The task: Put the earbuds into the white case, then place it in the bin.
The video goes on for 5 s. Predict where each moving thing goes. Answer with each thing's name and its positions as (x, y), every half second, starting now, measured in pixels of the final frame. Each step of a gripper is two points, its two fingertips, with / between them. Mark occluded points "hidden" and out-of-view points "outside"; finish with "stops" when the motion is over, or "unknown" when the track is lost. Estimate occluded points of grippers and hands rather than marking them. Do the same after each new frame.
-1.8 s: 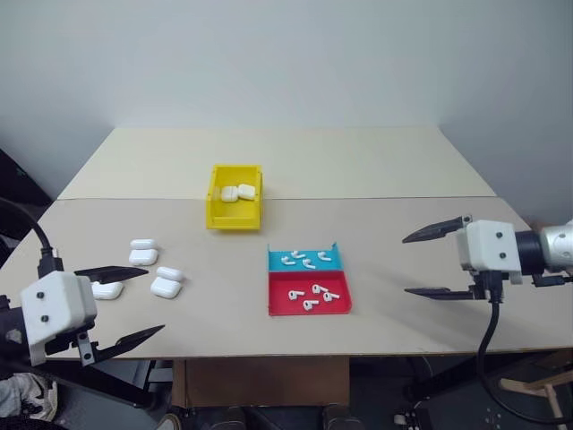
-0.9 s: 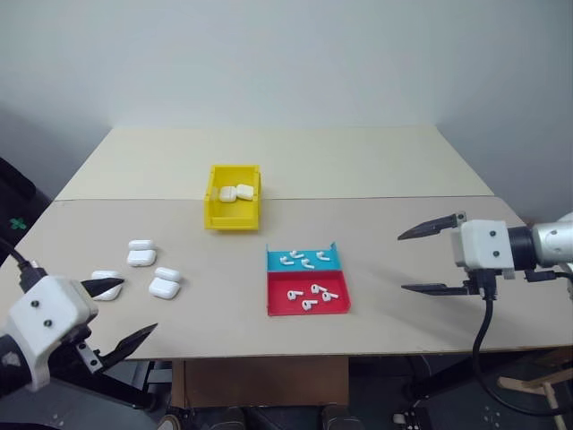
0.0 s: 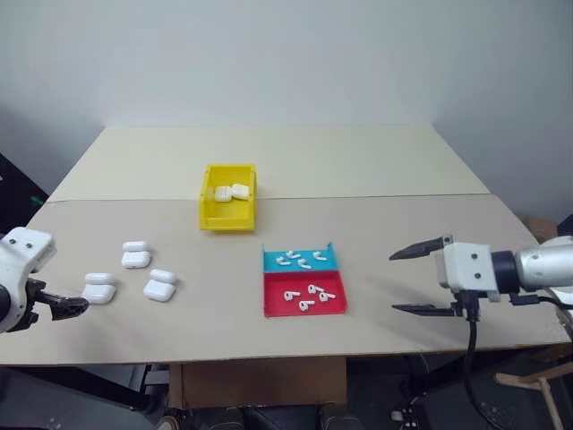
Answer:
white earbud charging case: (104, 287) (104, 287) (104, 287) (104, 287) (106, 285) (106, 254) (164, 230) (223, 248) (221, 279) (220, 309) (219, 314)
left gripper: (61, 299)/(89, 304) (74, 289)/(98, 298) (88, 284)/(110, 295) (99, 282)/(121, 295) (104, 282)/(124, 294) (104, 255)/(123, 266) (159, 230)/(184, 246) (215, 244)/(244, 268) (214, 267)/(241, 301) (212, 290)/(239, 333) (212, 294)/(239, 339)
right gripper: (389, 259)/(391, 305) (387, 263)/(388, 309) (388, 264)/(387, 311) (389, 264)/(388, 310) (389, 264)/(389, 310) (393, 254)/(391, 301) (394, 242)/(390, 290) (383, 245)/(381, 292) (360, 264)/(361, 299) (337, 284)/(341, 306) (329, 289)/(333, 307)

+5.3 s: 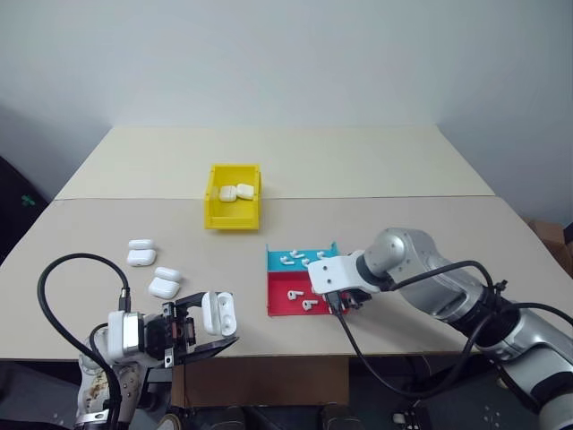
white earbud charging case: (219, 314) (223, 311) (224, 309) (225, 308) (227, 307) (237, 266) (256, 264) (268, 263) (271, 263) (273, 265) (272, 268)
white earbud: (329, 297) hidden hidden hidden (326, 298) (318, 185) (303, 203) (282, 237) (274, 247) stops
left gripper: (211, 294)/(239, 338) (215, 292)/(243, 333) (216, 291)/(243, 331) (217, 291)/(244, 330) (218, 290)/(245, 329) (227, 252)/(260, 292) (246, 248)/(276, 292) (259, 247)/(287, 292) (262, 248)/(290, 293) stops
right gripper: (328, 290)/(331, 306) (326, 291)/(329, 305) (325, 292)/(327, 304) (325, 294)/(327, 302) (324, 295)/(326, 302) (314, 178)/(310, 191) (299, 194)/(295, 211) (277, 226)/(274, 245) (270, 236)/(267, 256) (271, 236)/(269, 256) (276, 231)/(274, 256)

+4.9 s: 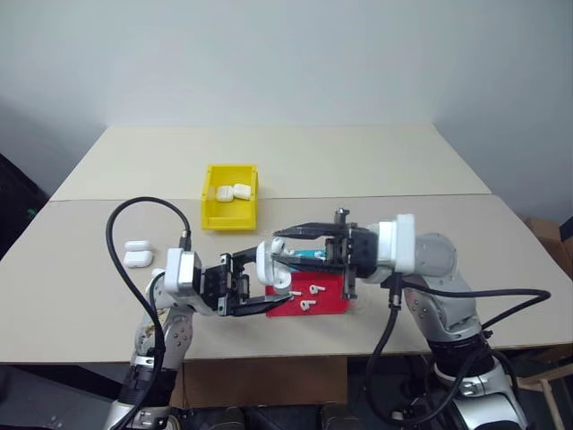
white earbud charging case: (275, 267) (259, 275) (240, 294) (241, 298) (248, 300) (249, 299) (249, 298) (250, 297) (252, 286) (256, 267) (261, 249)
white earbud: (278, 247) (263, 261) (245, 284) (246, 287) (251, 289) (253, 288) (253, 287) (253, 286) (256, 275) (260, 257) (263, 239)
white earbud: (321, 256) hidden (321, 256) (321, 256) hidden hidden hidden hidden hidden hidden (346, 164)
left gripper: (266, 250)/(293, 296) (251, 256)/(276, 301) (233, 278)/(259, 319) (232, 282)/(260, 321) (239, 283)/(266, 322) (241, 282)/(267, 321) (241, 282)/(266, 320) (242, 281)/(266, 319) (244, 271)/(269, 308) (248, 254)/(275, 290) (253, 238)/(280, 272)
right gripper: (273, 234)/(271, 257) (290, 222)/(287, 254) (311, 224)/(312, 252) (309, 233)/(310, 253) (312, 245)/(314, 260) (313, 249)/(315, 261) (315, 251)/(316, 261) (316, 252)/(317, 260) (323, 232)/(322, 240) (333, 198)/(329, 208) (344, 164)/(337, 175)

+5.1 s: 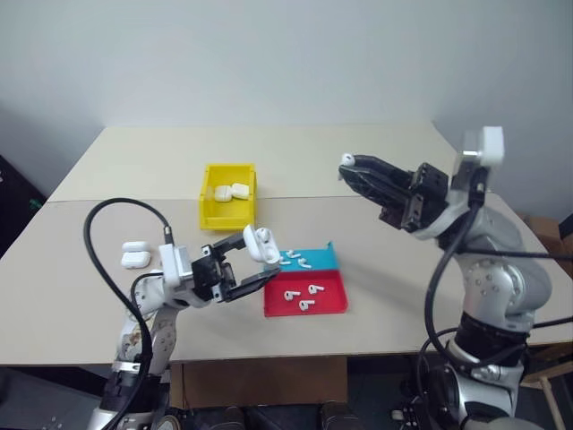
white earbud charging case: (261, 245) (287, 244) (296, 245) (303, 245) (303, 245) (303, 245) (304, 243) (322, 220) (322, 218) (319, 218) (317, 218)
white earbud: (264, 236) (290, 232) (300, 234) (306, 234) (306, 234) (307, 233) (306, 231) (324, 210) stops
white earbud: (346, 164) (329, 199) (316, 230) (309, 242) (311, 245) (311, 250) (310, 248) (330, 225) (330, 221) (327, 221) (325, 219)
left gripper: (253, 235)/(281, 269) (278, 232)/(305, 268) (288, 232)/(314, 271) (296, 231)/(321, 271) (296, 232)/(321, 270) (296, 232)/(321, 270) (296, 230)/(319, 266) (315, 210)/(336, 243) (314, 208)/(334, 241) (312, 209)/(330, 242) (310, 209)/(328, 242)
right gripper: (346, 157)/(338, 168) (330, 192)/(321, 206) (316, 223)/(309, 238) (310, 232)/(303, 248) (312, 237)/(305, 254) (312, 238)/(305, 258) (330, 233)/(325, 249) (316, 213)/(315, 218) (304, 239)/(303, 243) (306, 234)/(305, 237) (310, 231)/(309, 235)

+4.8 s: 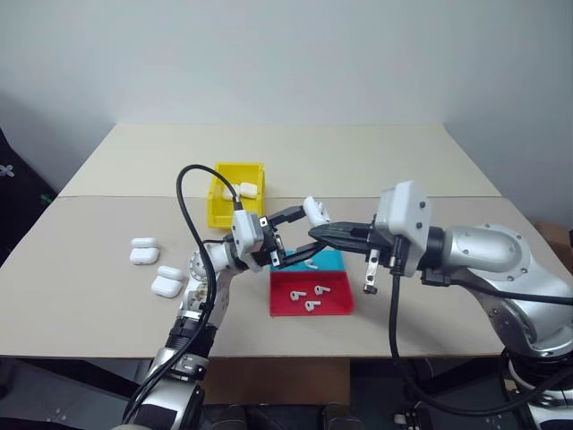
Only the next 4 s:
white earbud charging case: (318, 218) (316, 219) (315, 226) (303, 223) (278, 213) (253, 204) (245, 202) stops
left gripper: (311, 209)/(329, 242) (309, 210)/(327, 242) (308, 213)/(326, 246) (296, 209)/(314, 239) (271, 200)/(290, 220) (246, 190)/(265, 201) (234, 185)/(258, 201) (218, 204)/(243, 237) (198, 236)/(215, 281)
right gripper: (309, 231)/(308, 235) (312, 231)/(311, 235) (328, 222)/(327, 226) (345, 207)/(345, 211) (347, 212)/(346, 215) (349, 217)/(348, 220) (358, 228)/(358, 231) (374, 249)/(374, 252) (387, 267)/(386, 271)

